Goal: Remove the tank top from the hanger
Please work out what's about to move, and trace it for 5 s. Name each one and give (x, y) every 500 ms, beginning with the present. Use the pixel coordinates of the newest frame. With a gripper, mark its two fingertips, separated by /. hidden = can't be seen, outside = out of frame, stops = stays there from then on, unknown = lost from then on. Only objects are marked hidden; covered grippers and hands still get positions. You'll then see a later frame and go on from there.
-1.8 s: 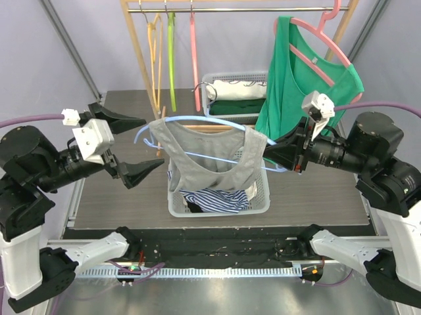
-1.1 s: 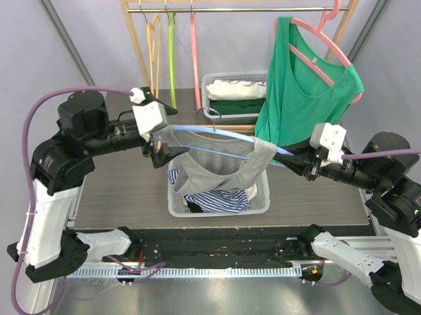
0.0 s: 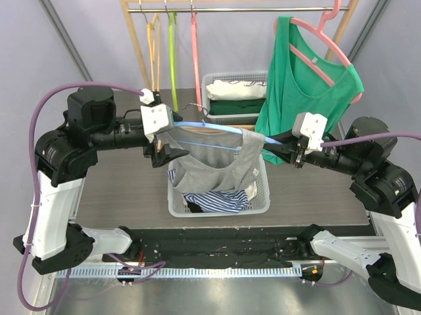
grey tank top: (213, 161) (214, 162) (210, 158) (202, 150) (202, 149) (201, 148) (202, 149) (205, 149) (208, 147) (213, 150) (218, 152)
light blue hanger: (210, 133) (211, 136) (206, 134) (197, 126) (193, 122) (192, 122) (192, 123) (188, 129) (182, 131) (181, 132) (191, 128)
robot's left gripper: (183, 121)/(189, 152) (182, 111)/(191, 138) (185, 125)/(186, 131) (175, 111)/(176, 113) (173, 109)/(174, 111) (171, 109)/(172, 111) (171, 110)/(172, 112) (170, 116)/(171, 118) (163, 119)/(164, 120) (162, 120)/(163, 122) (174, 110)/(175, 112)
robot's right gripper: (261, 142)/(262, 139) (261, 144)/(262, 140) (259, 143)/(261, 140) (270, 128)/(290, 110) (247, 124)/(260, 112) (237, 123)/(248, 113) (233, 120)/(238, 115) (249, 116)/(249, 116) (267, 109)/(267, 109) (278, 122)/(278, 122) (273, 140)/(273, 140)

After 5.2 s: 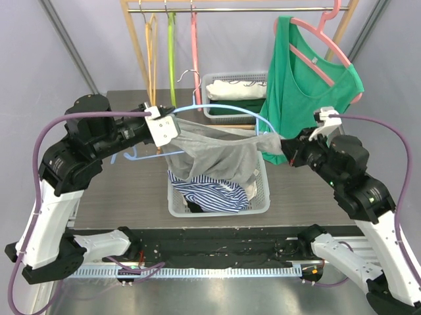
grey tank top: (219, 152) (218, 155) (213, 173) (214, 173) (214, 175) (215, 174) (210, 163) (210, 159) (210, 159) (212, 161) (214, 163)
light blue hanger: (195, 126) (197, 120) (220, 135) (222, 136) (225, 151) (228, 149) (237, 142) (232, 133) (232, 133) (239, 139) (247, 147)
robot's left gripper: (174, 109)/(175, 111) (173, 106)/(174, 108) (202, 120)/(202, 122) (202, 121)/(202, 123) (201, 136)/(201, 138) (206, 132)/(206, 134) (184, 105)/(197, 131) (177, 123)/(190, 144) (192, 128)/(198, 135) (200, 127)/(200, 127) (171, 95)/(171, 95)
robot's right gripper: (281, 142)/(281, 142) (279, 151)/(283, 150) (268, 151)/(287, 133) (262, 152)/(277, 127) (253, 151)/(262, 129) (251, 150)/(252, 148) (268, 145)/(269, 142) (265, 136)/(267, 133) (266, 136)/(267, 133) (269, 139)/(271, 136) (275, 149)/(277, 146)

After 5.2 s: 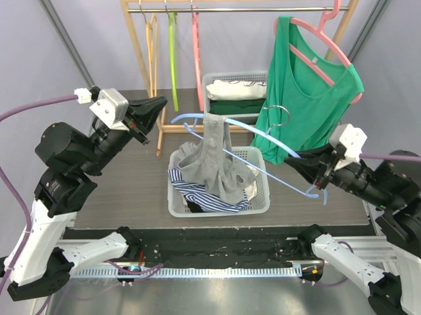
grey tank top: (214, 164) (214, 163) (214, 165) (215, 166) (215, 166) (213, 163) (212, 160) (214, 170) (214, 174) stops
light blue hanger: (251, 150) (250, 148) (248, 146) (246, 144) (250, 145) (254, 148) (260, 150) (284, 139) (277, 108) (245, 64) (233, 54)
robot's left gripper: (168, 98)/(169, 98) (182, 113)/(197, 128) (193, 119)/(202, 133) (191, 125)/(200, 137) (207, 132)/(214, 143) (215, 135)/(215, 135) (184, 99)/(184, 99) (198, 123)/(206, 137) (196, 115)/(212, 142) (163, 124)/(181, 153) (156, 128)/(174, 158)
robot's right gripper: (285, 155)/(287, 152) (285, 152)/(287, 149) (274, 148)/(276, 145) (273, 143)/(275, 140) (275, 144)/(277, 141) (275, 147)/(277, 144) (290, 160)/(292, 157) (328, 158)/(332, 156) (301, 99)/(305, 98) (253, 61)/(257, 60) (249, 51)/(252, 50)

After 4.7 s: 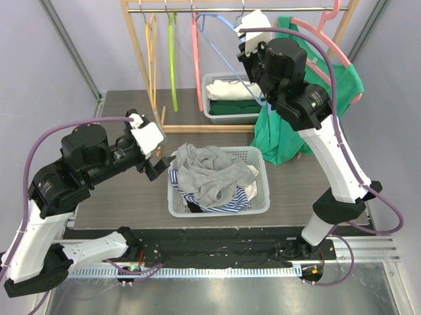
light blue hanger: (236, 56) (232, 52) (232, 47) (234, 47) (233, 49) (232, 50) (231, 51) (232, 53) (228, 55) (224, 55) (224, 55)
green tank top: (303, 96) (303, 96) (303, 95) (303, 94) (302, 94) (302, 94) (302, 94) (297, 93) (297, 93) (294, 94) (290, 96)
robot's left gripper: (158, 126)/(176, 156) (155, 128)/(174, 158) (154, 129)/(173, 158) (155, 128)/(174, 157) (155, 128)/(174, 157) (155, 128)/(174, 157) (154, 128)/(174, 156) stops
robot's right gripper: (250, 55)/(253, 53) (246, 50)/(249, 48) (249, 44)/(253, 43) (243, 47)/(246, 45) (220, 59)/(234, 51) (247, 57)/(277, 45) (355, 40)/(392, 47) (336, 53)/(367, 59) (330, 56)/(354, 61) (320, 61)/(337, 64) (316, 69)/(324, 70)

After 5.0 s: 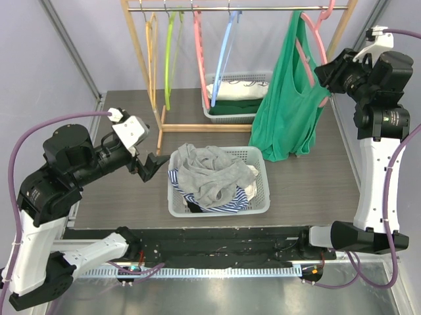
light blue hanger: (224, 55) (225, 55) (227, 53) (228, 53) (228, 53) (228, 53) (227, 53) (227, 53) (227, 52) (223, 50) (236, 57)
green tank top: (289, 96) (282, 94) (284, 93) (284, 93) (283, 91) (280, 90) (277, 89) (275, 88) (273, 88) (273, 90) (274, 94)
thick pink plastic hanger: (311, 49) (290, 48) (294, 47) (293, 51) (286, 45) (284, 45) (282, 44) (282, 43) (280, 44) (280, 47) (282, 53)
robot's left gripper: (152, 127)/(171, 155) (151, 126)/(171, 153) (144, 126)/(166, 153) (143, 126)/(164, 153) (143, 126)/(165, 153) (145, 124)/(167, 150) (145, 124)/(167, 150) (140, 125)/(162, 151) (136, 126)/(159, 152) stops
robot's right gripper: (316, 70)/(323, 71) (308, 64)/(310, 63) (310, 55)/(313, 54) (323, 39)/(325, 39) (302, 52)/(322, 50) (287, 63)/(301, 59) (295, 60)/(297, 60) (296, 57)/(299, 57) (291, 58)/(293, 58) (292, 54)/(294, 54) (295, 70)/(297, 70)

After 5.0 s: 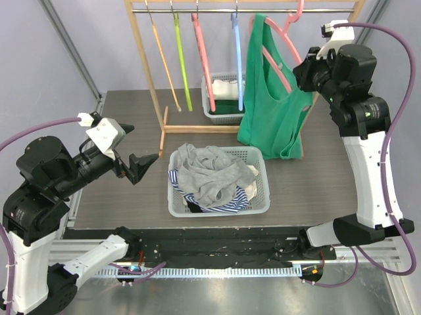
light blue hanger: (237, 58) (232, 56) (234, 57) (234, 57) (234, 58) hidden (225, 55) (226, 51) (226, 53) (230, 55) (229, 56)
green tank top: (274, 94) (275, 91) (282, 92) (298, 86) (295, 77) (252, 65) (233, 103) (222, 163) (224, 173) (222, 173) (218, 177)
thick pink plastic hanger: (282, 53) (281, 50) (294, 51) (324, 34) (332, 18) (286, 7) (245, 53) (219, 131) (218, 150) (217, 149) (215, 154)
robot's left gripper: (137, 127)/(160, 153) (136, 126)/(159, 152) (137, 126)/(160, 152) (137, 126)/(160, 152) (134, 126)/(158, 152) (132, 128)/(155, 154) (131, 128)/(155, 154) (134, 132)/(156, 162) (172, 120)/(182, 152) (189, 144)/(189, 168) (191, 155)/(191, 157)
robot's right gripper: (296, 70)/(298, 70) (291, 59)/(294, 59) (319, 83)/(322, 82) (360, 99)/(364, 98) (390, 44)/(394, 41) (352, 15)/(354, 12) (295, 82)/(297, 79) (261, 139)/(262, 137) (261, 153)/(262, 150) (263, 151)/(263, 148) (262, 153)/(263, 144)

